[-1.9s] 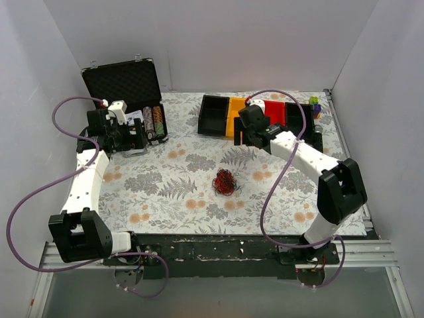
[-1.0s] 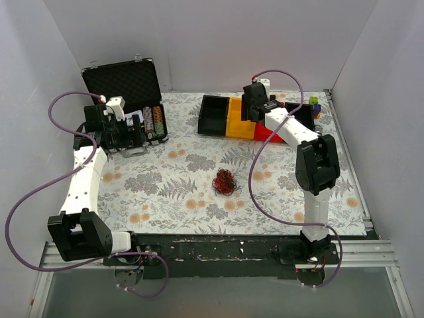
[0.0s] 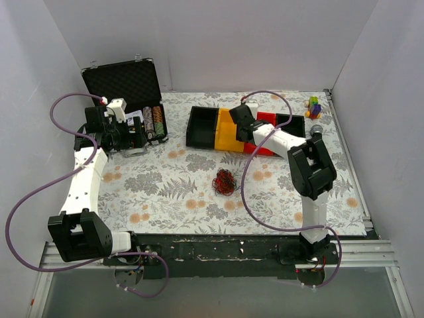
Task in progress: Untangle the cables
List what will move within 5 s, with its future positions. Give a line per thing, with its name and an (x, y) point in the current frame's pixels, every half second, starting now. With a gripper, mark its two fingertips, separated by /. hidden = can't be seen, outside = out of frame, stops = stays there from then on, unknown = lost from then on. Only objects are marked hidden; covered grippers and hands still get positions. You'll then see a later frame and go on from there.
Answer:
row of black, yellow and red bins: (245, 131) (243, 145) (241, 153) stops
tangled red cable: (225, 182) (225, 184) (225, 185) (225, 187) (210, 194) (209, 196) (209, 196) (209, 195) (209, 192) stops
thin black cable: (226, 184) (226, 185) (226, 186) (225, 187) hidden hidden hidden (212, 197) (211, 193) stops
robot's left gripper: (123, 142)/(146, 140) (123, 146)/(147, 146) (125, 150)/(149, 152) (149, 168)/(168, 179) (151, 169)/(170, 181) (168, 170)/(184, 185) (192, 179)/(205, 196) (200, 177)/(212, 194) (205, 183)/(209, 188) stops
robot's right gripper: (243, 136)/(248, 137) (238, 157)/(243, 158) (231, 159)/(250, 160) (220, 185)/(237, 183) (209, 195)/(214, 194) (206, 195)/(219, 193) (230, 192)/(238, 192) (224, 194)/(231, 194) (226, 192)/(235, 191) (216, 198)/(224, 196) (219, 191)/(228, 189)

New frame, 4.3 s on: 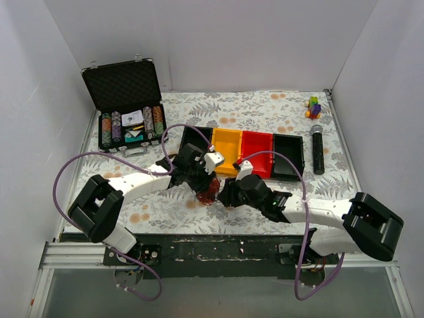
tangled red cable: (208, 191) (208, 191) (208, 191) (208, 191) (208, 191) (203, 194) (197, 197) (195, 197) (193, 200) (197, 205) (203, 200)
thin black cable: (210, 192) (210, 192) (210, 193) (211, 193) (213, 191) (217, 189) (221, 184) (224, 178) (224, 178) (226, 177) (225, 173)
robot's left gripper: (204, 183)/(207, 188) (203, 184)/(207, 188) (203, 184)/(206, 188) (203, 185)/(206, 189) (202, 185)/(205, 189) (194, 189)/(196, 193) (184, 193)/(185, 196) (186, 188)/(188, 191) (175, 186)/(181, 199) (167, 185)/(177, 210) (193, 181)/(200, 206)
robot's right gripper: (217, 196)/(225, 194) (220, 194)/(229, 192) (222, 187)/(225, 187) (220, 186)/(224, 185) (226, 182)/(226, 182) (246, 178)/(246, 178) (259, 167)/(259, 167) (273, 155)/(273, 155) (268, 153)/(268, 153) (260, 153)/(260, 153) (253, 156)/(253, 156)

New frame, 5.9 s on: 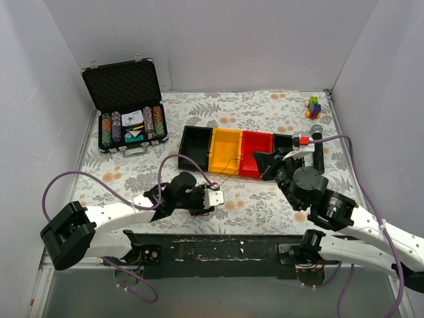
tangled red cable: (202, 201) (205, 189) (214, 191) (224, 195) (237, 195) (235, 192) (233, 192) (218, 193) (196, 196) (202, 199) (208, 201)
thin black cable: (228, 171) (230, 168) (235, 167) (237, 168) (240, 172) (239, 169) (245, 169) (242, 170) (230, 172) (241, 168) (257, 163)
robot's left gripper: (211, 199)/(212, 208) (206, 202)/(206, 204) (196, 206)/(197, 207) (196, 191)/(202, 209) (208, 186)/(215, 210) (225, 179)/(234, 203) (239, 190)/(240, 191) (212, 188)/(213, 190) (181, 200)/(183, 213) (188, 205)/(188, 207) (192, 205)/(193, 207)
robot's right gripper: (254, 152)/(254, 152) (260, 145)/(260, 145) (268, 135)/(268, 135) (265, 128)/(265, 128) (238, 145)/(238, 145) (250, 146)/(250, 146) (255, 148)/(255, 148) (271, 139)/(271, 139) (262, 146)/(262, 146) (284, 133)/(284, 133) (313, 121)/(313, 121)

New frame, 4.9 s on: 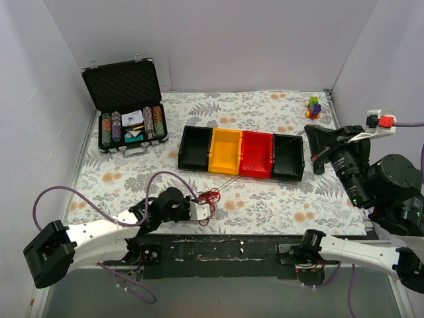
tangled red cable: (208, 201) (207, 200) (204, 199) (194, 198) (194, 195) (193, 193) (199, 189) stops
thin black cable: (255, 164) (261, 159) (260, 157) (302, 143) (347, 141) (385, 136) (360, 122) (301, 116) (293, 108) (277, 108) (291, 101)
robot's left gripper: (191, 205)/(192, 207) (192, 204)/(192, 206) (185, 203)/(185, 205) (176, 202)/(176, 204) (176, 198)/(177, 200) (176, 196)/(176, 198) (183, 186)/(186, 201) (187, 179)/(193, 203) stops
robot's right gripper: (307, 124)/(307, 124) (315, 117)/(315, 117) (316, 116)/(316, 116) (392, 99)/(392, 99) (404, 95)/(404, 95) outside (404, 74)/(404, 74) (353, 52)/(353, 52) (321, 46)/(321, 46) (319, 50)/(319, 50) (327, 45)/(327, 45)

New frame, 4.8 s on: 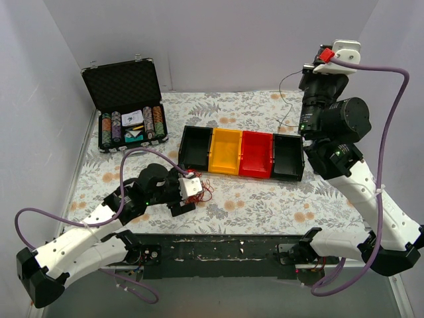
thin black cable: (288, 103) (298, 97) (303, 99) (300, 106) (293, 115) (286, 122) (281, 127) (282, 143) (285, 156) (283, 160) (277, 164)
robot's right gripper: (322, 48)/(322, 48) (345, 36)/(345, 36) (354, 32)/(354, 32) (340, 44)/(340, 44) (319, 69)/(319, 69) (308, 94)/(308, 94) (300, 123)/(300, 123) (296, 140)/(296, 140) (292, 148)/(294, 148) (282, 129)/(291, 131) (254, 137)/(266, 137)

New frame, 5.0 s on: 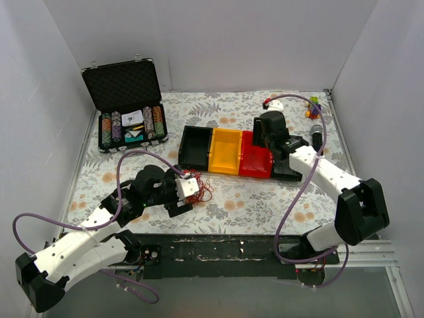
thin black cable: (276, 164) (281, 168) (285, 169) (291, 171) (300, 175) (299, 182) (293, 186) (287, 190) (285, 190) (287, 190) (290, 179)
robot's right gripper: (255, 136)/(267, 136) (252, 147)/(260, 148) (258, 138)/(258, 138) (284, 146)/(284, 146) (287, 153)/(287, 153) (279, 153)/(283, 154) (282, 130)/(295, 134) (293, 178)/(306, 185) (297, 191)/(309, 198) (301, 186)/(309, 191) (298, 187)/(298, 187)

